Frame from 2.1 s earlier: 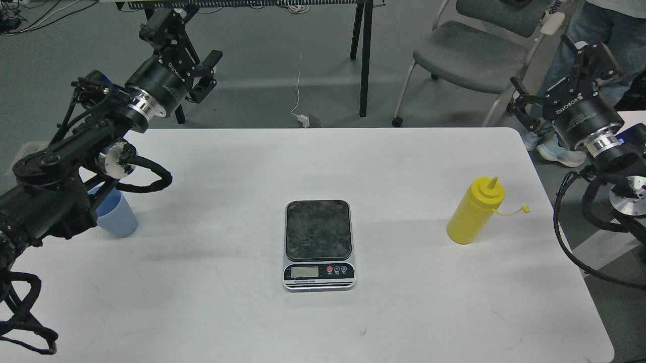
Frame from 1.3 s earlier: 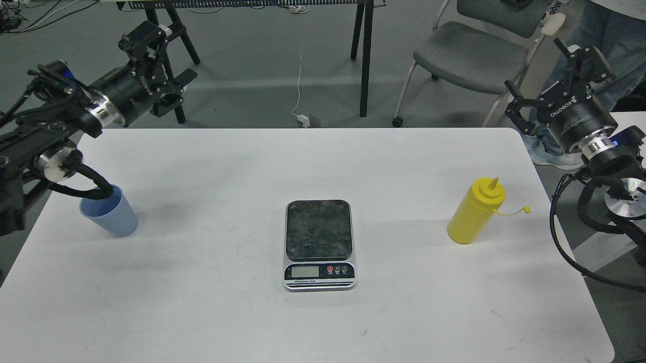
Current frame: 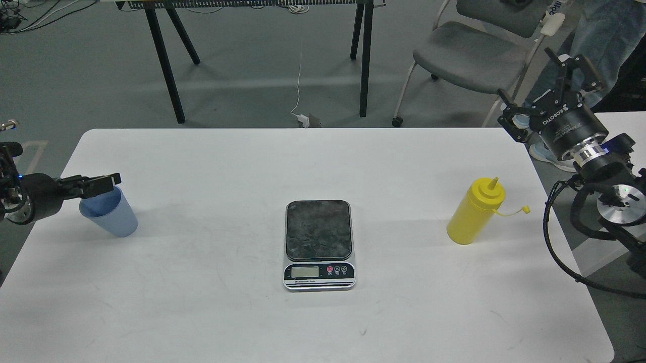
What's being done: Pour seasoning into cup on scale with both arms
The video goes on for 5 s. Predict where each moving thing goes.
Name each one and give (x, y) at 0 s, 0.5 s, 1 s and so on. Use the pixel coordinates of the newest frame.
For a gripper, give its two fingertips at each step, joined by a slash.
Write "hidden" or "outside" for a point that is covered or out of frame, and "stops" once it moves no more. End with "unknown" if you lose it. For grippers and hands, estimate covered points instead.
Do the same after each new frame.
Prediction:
blue plastic cup: (112, 211) (112, 211) (112, 211) (110, 214) (122, 200) (201, 187) (293, 181) (322, 198) (322, 205) stops
robot's left gripper: (119, 178)/(84, 179) (101, 192)/(64, 193) (104, 198)/(84, 198) (88, 205)/(85, 204) (97, 193)/(96, 193) (185, 150)/(184, 149) (288, 160)/(286, 159) (319, 177)/(318, 176) (316, 187)/(314, 185) (325, 193)/(309, 179) (312, 18)/(292, 37)
robot's right gripper: (549, 49)/(504, 86) (546, 50)/(501, 87) (543, 51)/(499, 88) (541, 51)/(497, 88) (542, 51)/(497, 88) (544, 51)/(499, 87) (547, 50)/(502, 87) (546, 50)/(501, 86) (546, 51)/(500, 87) (544, 50)/(498, 87) (562, 48)/(514, 85)

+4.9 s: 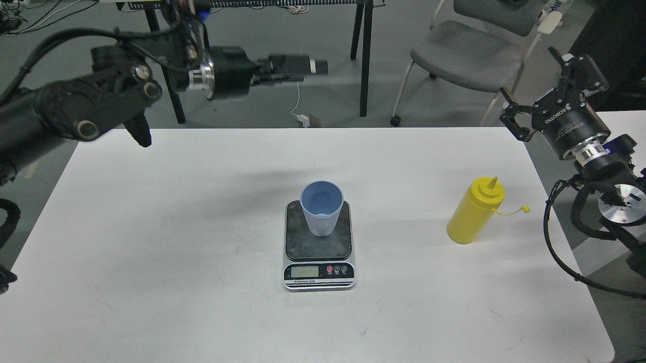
yellow squeeze bottle: (474, 212) (474, 212) (474, 212) (474, 211) (474, 210) (476, 209) (476, 205) (444, 109) (375, 110) (330, 114) (311, 113)
robot's left gripper: (326, 88)/(302, 91) outside outside/(157, 12) outside/(150, 17) outside/(144, 21) outside/(137, 19) outside/(137, 19) outside/(139, 20) outside/(144, 22) stops
robot's right gripper: (551, 48)/(505, 85) (630, 138)/(578, 164) (556, 236)/(512, 252) (518, 215)/(476, 230) (502, 197)/(460, 212) (492, 183)/(471, 191) (484, 179)/(471, 185) (415, 110)/(415, 121) (340, 124)/(350, 123) (307, 144)/(317, 139) (307, 147)/(317, 141)

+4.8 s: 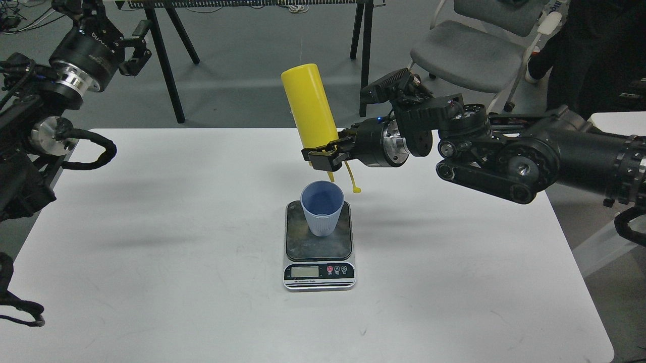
yellow squeeze bottle: (311, 115) (312, 110) (367, 81) (438, 101) (474, 152) (496, 195) (492, 208) (485, 211) stops
robot's left gripper: outside/(144, 22) outside/(143, 22) outside/(144, 22) outside/(156, 25) outside/(150, 26) outside/(152, 26) outside/(149, 25) outside/(146, 26) outside/(144, 26) outside/(145, 28) outside/(156, 29)
robot's right gripper: (307, 149)/(317, 143) (305, 150)/(315, 144) (345, 73)/(353, 80) (452, 81)/(441, 94) (511, 153)/(494, 160) (521, 179)/(504, 184) (506, 183)/(489, 188) (504, 191)/(473, 199) (519, 196)/(473, 207) (566, 231)/(518, 245) outside

